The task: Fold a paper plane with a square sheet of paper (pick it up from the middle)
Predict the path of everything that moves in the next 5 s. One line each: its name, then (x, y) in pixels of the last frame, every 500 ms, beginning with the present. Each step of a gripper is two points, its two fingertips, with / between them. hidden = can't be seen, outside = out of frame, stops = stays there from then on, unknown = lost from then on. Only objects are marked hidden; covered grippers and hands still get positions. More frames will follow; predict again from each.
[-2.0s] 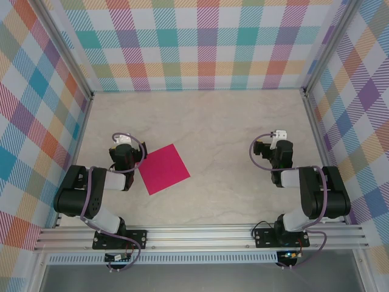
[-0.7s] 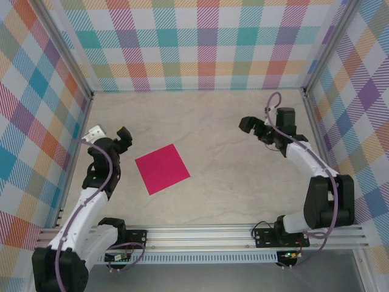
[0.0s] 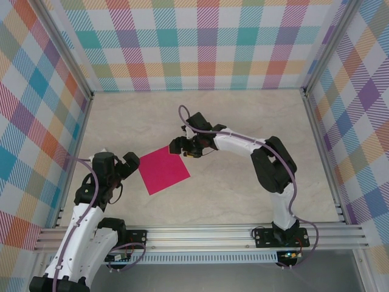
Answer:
red square paper sheet: (162, 169) (162, 169) (178, 169) (193, 169) stops
robot's left gripper: (117, 172)/(133, 158) (123, 175)/(139, 161) (136, 178)/(150, 166) (143, 179)/(156, 166) (137, 181)/(152, 168) (139, 181)/(153, 169) stops
robot's right gripper: (171, 153)/(184, 155) (161, 161)/(174, 163) (187, 162)/(200, 166) (192, 164)/(203, 168) (179, 176)/(190, 179) (176, 169)/(187, 174) (179, 154)/(198, 154) (182, 161)/(202, 160) (182, 166)/(203, 163) (180, 161)/(201, 158) (180, 167)/(200, 164)

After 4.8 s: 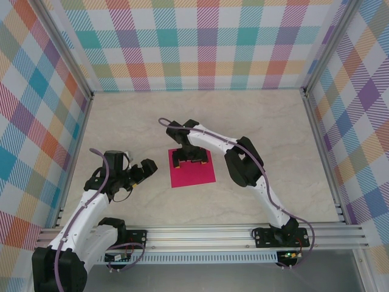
red square paper sheet: (191, 167) (191, 167) (189, 165) (187, 164) (186, 169) (185, 173) stops
robot's left gripper: (141, 179)/(156, 168) (141, 179)/(156, 168) (141, 179)/(156, 168) (141, 180)/(156, 169) (143, 178)/(158, 167) (151, 178)/(164, 168) (157, 178)/(166, 172) (158, 176)/(167, 171) (161, 175)/(167, 170) (162, 173)/(167, 169) (169, 171)/(170, 171)
robot's right gripper: (180, 167)/(200, 163) (181, 167)/(200, 164) (186, 166)/(197, 164) (177, 160)/(183, 160) (180, 166)/(186, 170) (186, 171)/(196, 174) stops

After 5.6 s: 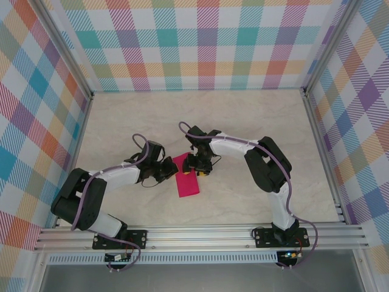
robot's right gripper: (187, 173)/(198, 175) (187, 173)/(198, 175) (192, 164)/(203, 166) (188, 166)/(188, 166) (192, 174)/(192, 174) (193, 175)/(194, 175) (196, 180)/(197, 181) stops

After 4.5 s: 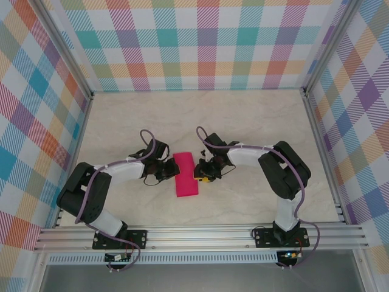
robot's right gripper: (195, 179)/(199, 180) (195, 178)/(200, 180) (194, 178)/(200, 180) (194, 178)/(200, 180) (196, 177)/(202, 179) (191, 178)/(191, 178) (195, 186)/(196, 186) (198, 191)/(199, 191) (197, 189)/(197, 189) (197, 191)/(197, 191) (194, 170)/(194, 170)

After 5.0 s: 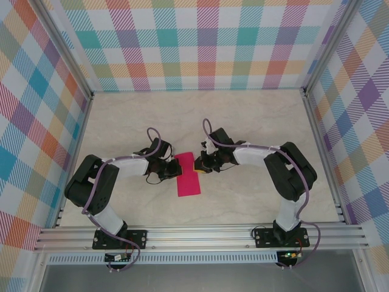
robot's right gripper: (193, 170)/(194, 170) (196, 174)/(197, 175) (195, 165)/(196, 165) (196, 166)/(196, 166) (195, 168)/(195, 168) (193, 163)/(193, 163) (193, 163)/(193, 163) (191, 153)/(191, 153) (193, 155)/(193, 155) stops

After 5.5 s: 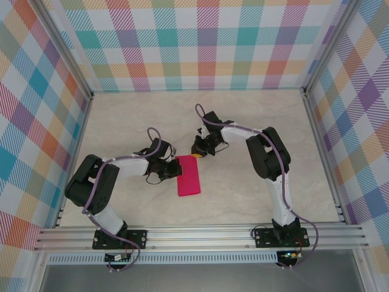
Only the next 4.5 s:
robot's right gripper: (192, 155)/(192, 155) (192, 156)/(192, 156) (191, 156)/(192, 156) (195, 162)/(195, 162) (195, 161)/(195, 161) (198, 174)/(199, 174) (196, 182)/(196, 183) (197, 187)/(198, 187) (196, 192)/(196, 192) (195, 187)/(195, 187)

